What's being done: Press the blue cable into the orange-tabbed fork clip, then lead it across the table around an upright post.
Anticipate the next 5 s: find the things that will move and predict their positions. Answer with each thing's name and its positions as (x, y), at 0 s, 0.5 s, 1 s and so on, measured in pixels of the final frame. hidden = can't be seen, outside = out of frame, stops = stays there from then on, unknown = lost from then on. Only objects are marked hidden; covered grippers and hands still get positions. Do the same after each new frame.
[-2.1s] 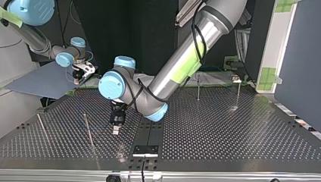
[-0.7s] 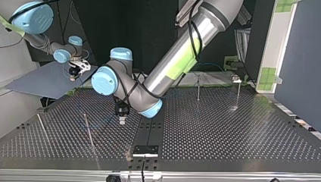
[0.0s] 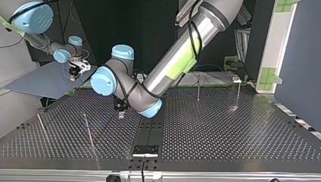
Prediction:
robot's left gripper: (121, 113) (120, 110) (118, 110) (113, 108) (108, 106) (112, 103) (95, 102) (92, 102) (96, 105) (103, 107) (112, 110)

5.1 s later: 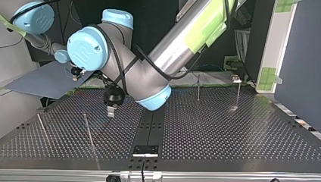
robot's left gripper: (114, 111) (116, 111) (108, 110) (108, 109) (112, 108) (102, 104) (102, 95) (107, 88) (115, 80) (123, 74) (131, 67)

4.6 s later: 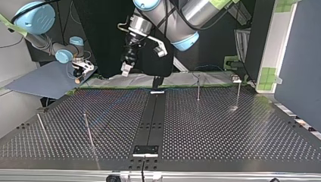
robot's left gripper: (125, 73) (132, 65) (143, 55) (154, 44) (165, 42) (175, 44) (178, 49) stops

